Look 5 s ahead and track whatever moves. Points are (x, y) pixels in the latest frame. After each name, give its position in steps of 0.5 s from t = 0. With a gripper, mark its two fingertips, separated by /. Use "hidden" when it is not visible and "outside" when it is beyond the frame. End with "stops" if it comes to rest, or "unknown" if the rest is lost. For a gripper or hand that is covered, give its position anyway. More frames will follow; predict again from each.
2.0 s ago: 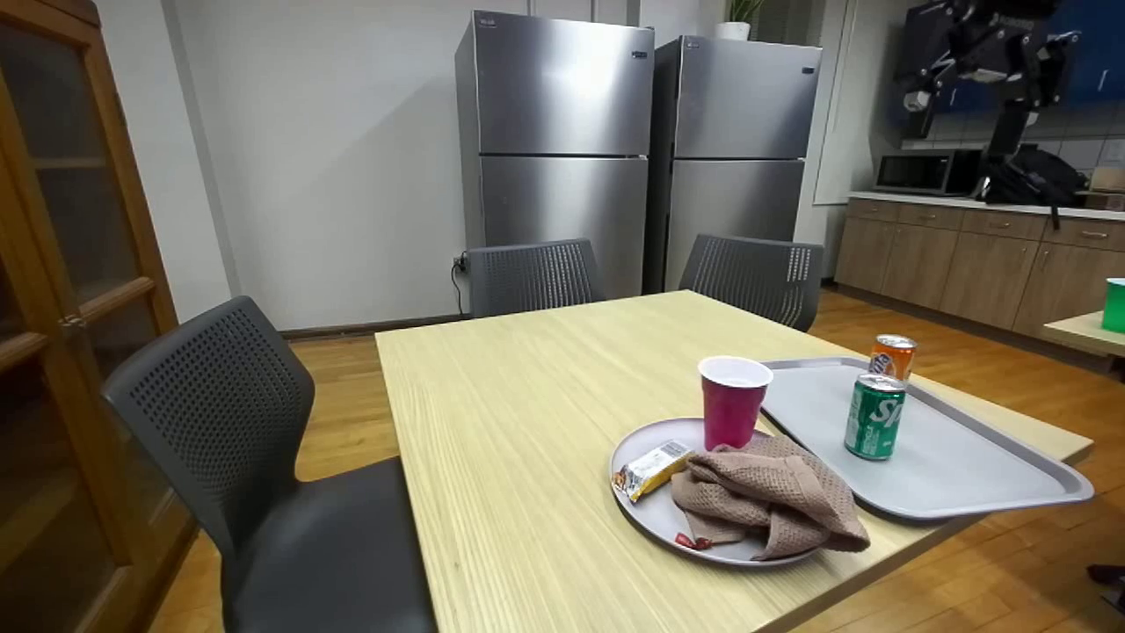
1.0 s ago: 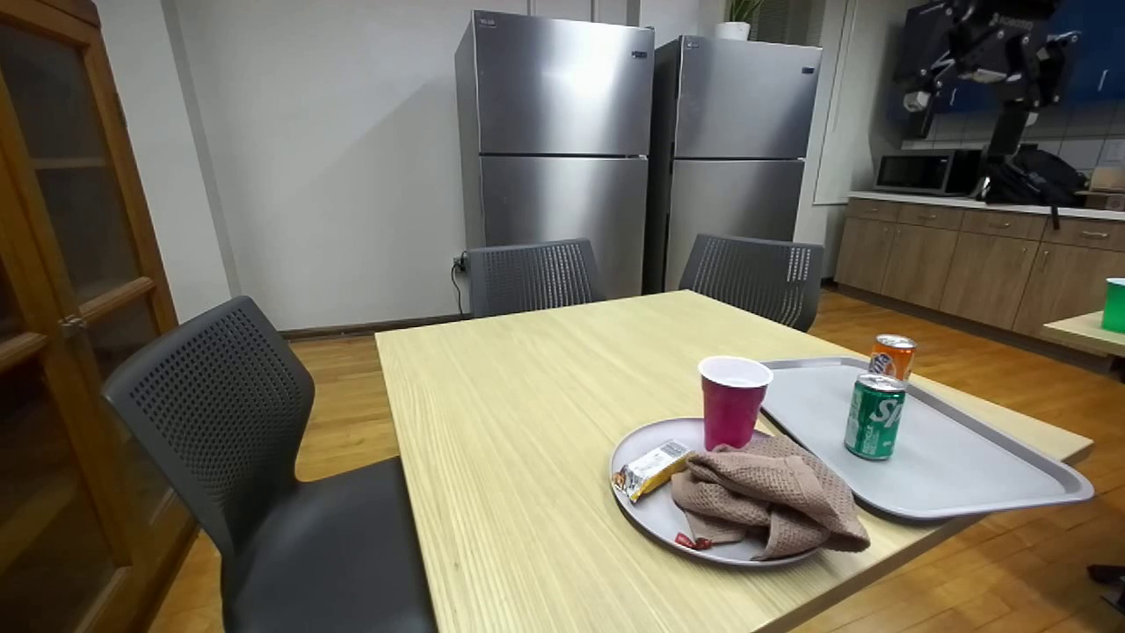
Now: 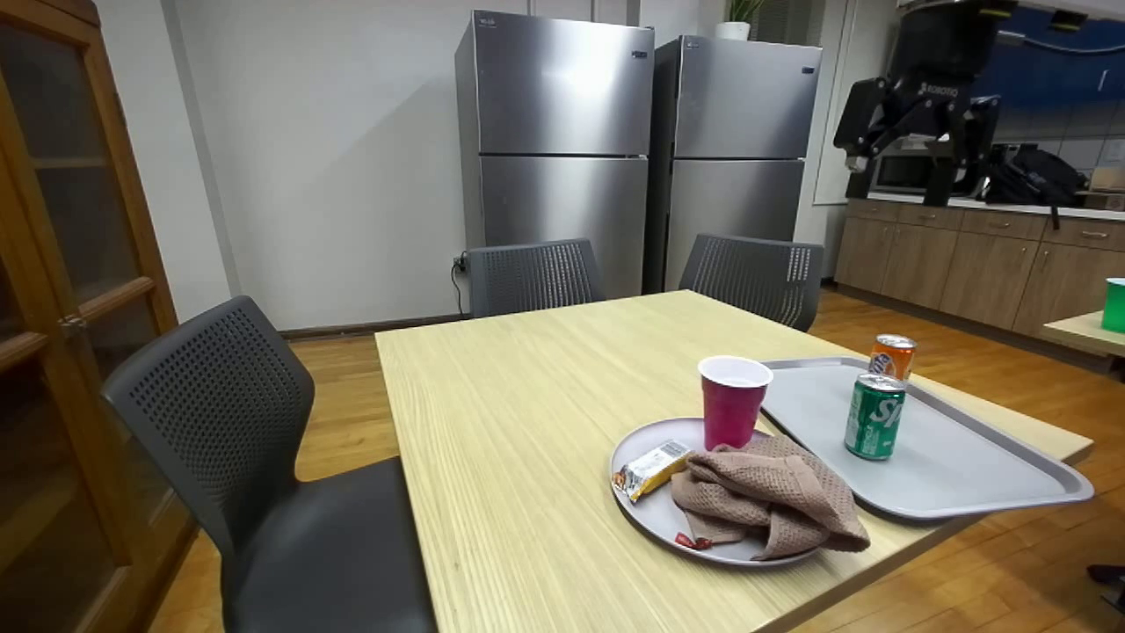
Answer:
gripper: (929, 205)/(860, 200) (884, 240)/(818, 239) (862, 276)/(798, 281) (857, 307)/(794, 314) (857, 306)/(793, 313) (858, 308)/(794, 315) (844, 330)/(782, 337) (816, 350)/(756, 358) (795, 366)/(738, 374) (785, 378)/(729, 387) (781, 378)/(727, 386)

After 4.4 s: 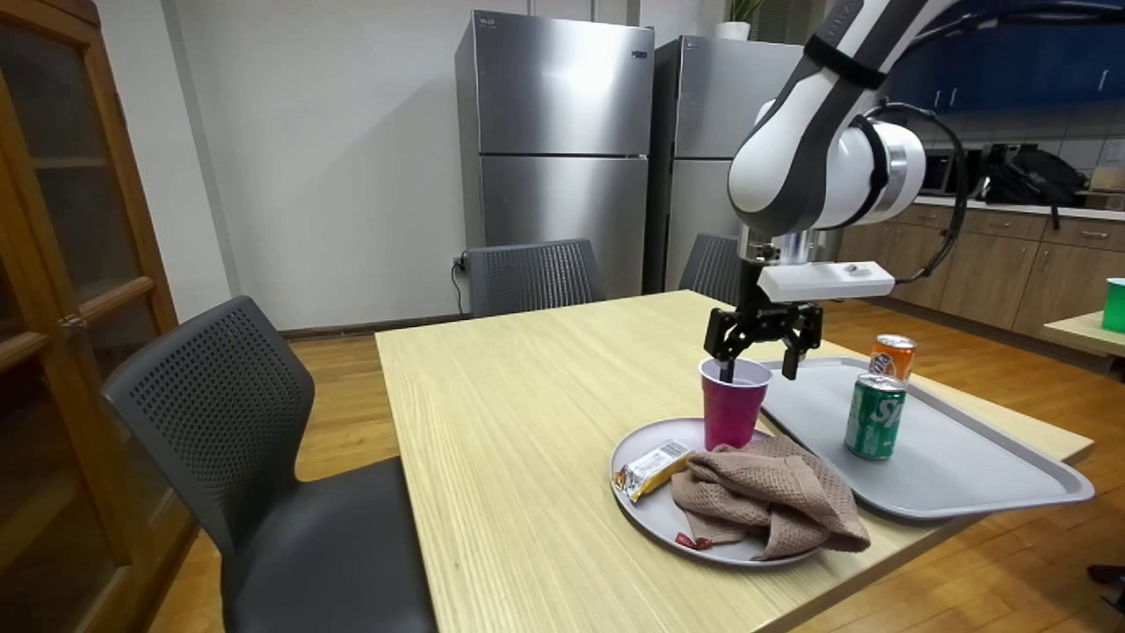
pink plastic cup: (733, 403) (733, 404) (729, 403) (726, 401) (725, 400) (719, 390) (705, 365) (686, 347) (670, 353) (661, 367) (663, 369)
gripper: (785, 377)/(730, 385) (782, 378)/(727, 387) (767, 385)/(737, 390) (752, 387)/(750, 387) (751, 386)/(750, 386) (748, 379)/(746, 379) (730, 351)/(729, 351) (711, 334)/(710, 334) (694, 343)/(692, 343) (686, 357)/(685, 357) (691, 363)/(675, 362)

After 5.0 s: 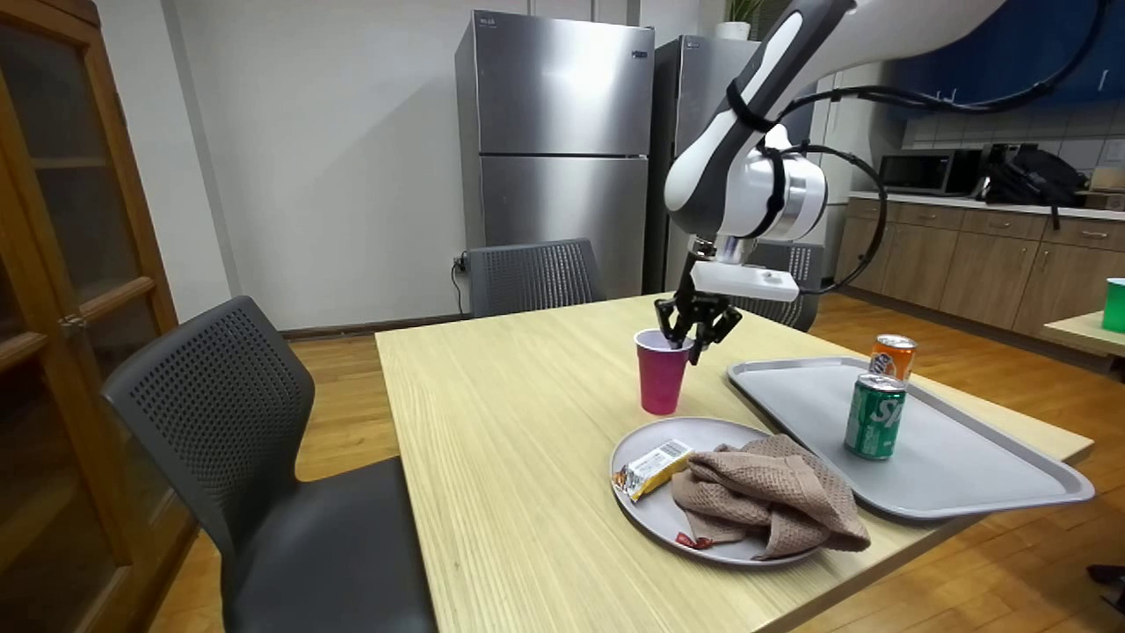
gripper: (691, 363)/(675, 362) (703, 357)/(660, 356) (713, 324)/(667, 325) (737, 321)/(690, 325) (736, 323)/(690, 328) (734, 325)/(688, 330) (715, 320)/(666, 325) (719, 332)/(663, 338) (708, 359)/(646, 357) stops

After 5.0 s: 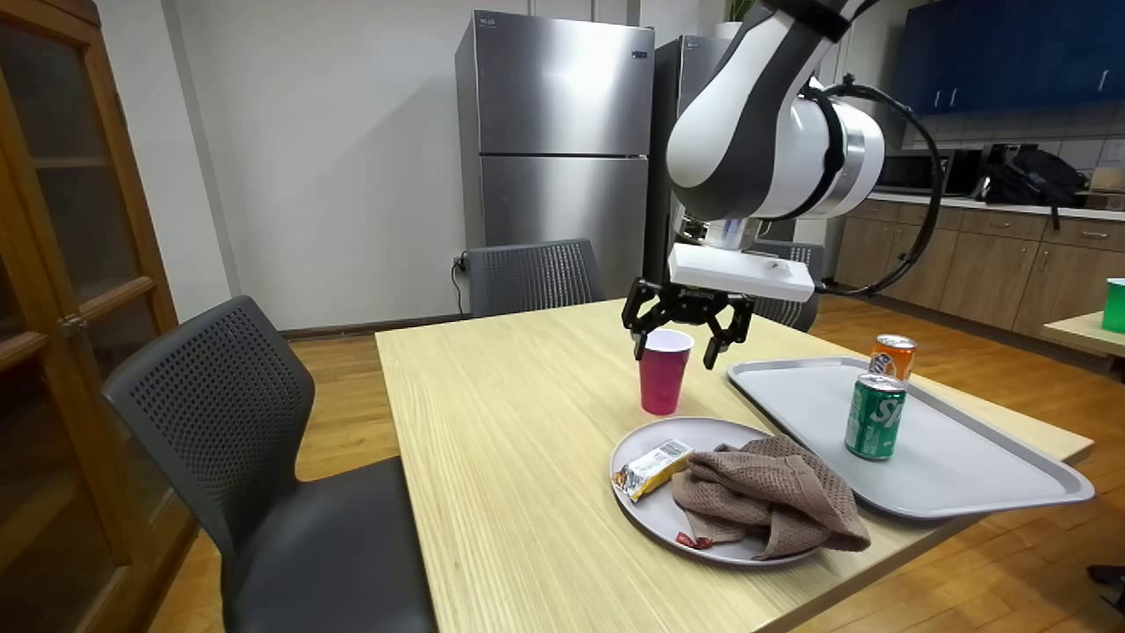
gripper: (704, 364)/(640, 359) (703, 364)/(640, 358) (704, 364)/(640, 358) (717, 369)/(652, 363) (717, 380)/(650, 369) (689, 394)/(624, 381) (667, 417)/(602, 404) (668, 435)/(603, 421) (674, 440)/(610, 425) (683, 452)/(617, 437) (687, 469)/(618, 455)

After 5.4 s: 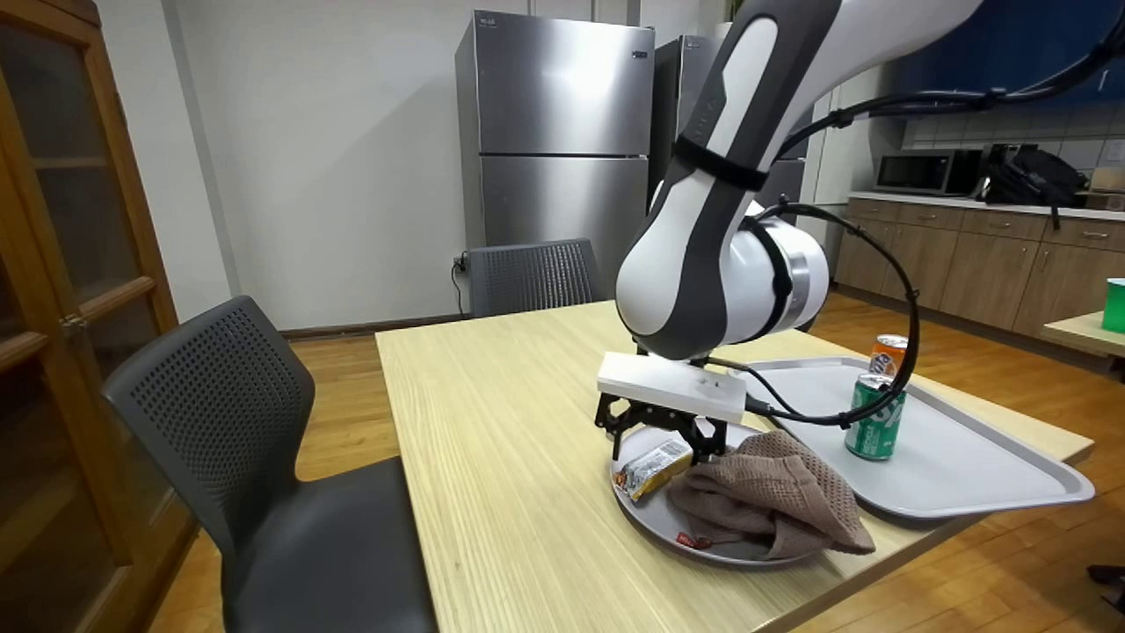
yellow and white snack bar: (654, 468) (656, 469) (656, 471) (656, 471) (656, 471) (657, 472) (657, 470) (650, 461) (643, 452) (620, 445) (606, 446)
brown knitted cloth: (768, 498) (771, 499) (772, 499) (772, 499) (772, 499) (771, 499) (767, 498) (758, 493) (749, 488) (729, 480) (718, 477)
gripper: (689, 472)/(620, 458) (707, 471)/(638, 457) (709, 473)/(640, 459) (710, 475)/(641, 461) (712, 475)/(643, 461) (710, 475)/(641, 461) (698, 477)/(650, 467) (690, 477)/(657, 470) (680, 464)/(647, 457) (641, 445)/(608, 440) (625, 447)/(592, 443)

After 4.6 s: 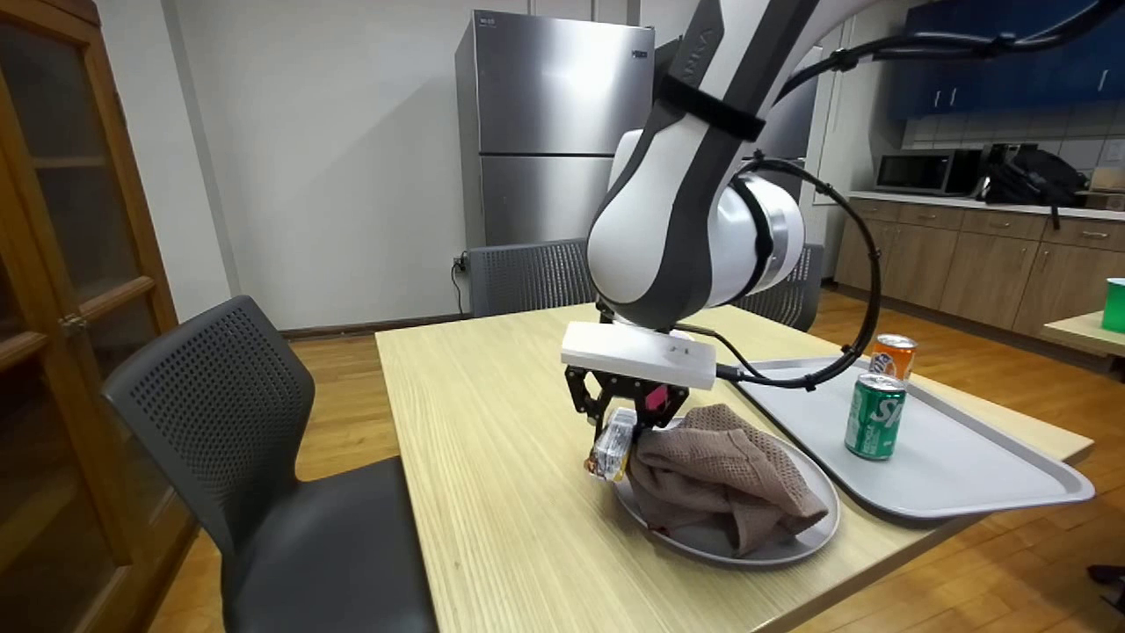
yellow and white snack bar: (612, 445) (606, 447) (630, 445) (646, 453) (651, 463) (629, 477) (602, 492) (579, 504) stops
brown knitted cloth: (722, 478) (718, 477) (736, 481) (751, 487) (760, 490) (741, 490) (717, 489) (697, 489) (694, 487) (703, 482) (703, 480)
gripper: (634, 446)/(601, 441) (626, 446)/(593, 442) (650, 445)/(617, 441) (666, 455)/(633, 452) (675, 465)/(641, 462) (652, 469)/(618, 466) (617, 481)/(582, 480) (600, 498)/(566, 500) (604, 492)/(555, 494) (625, 468)/(555, 470) (644, 434)/(576, 433)

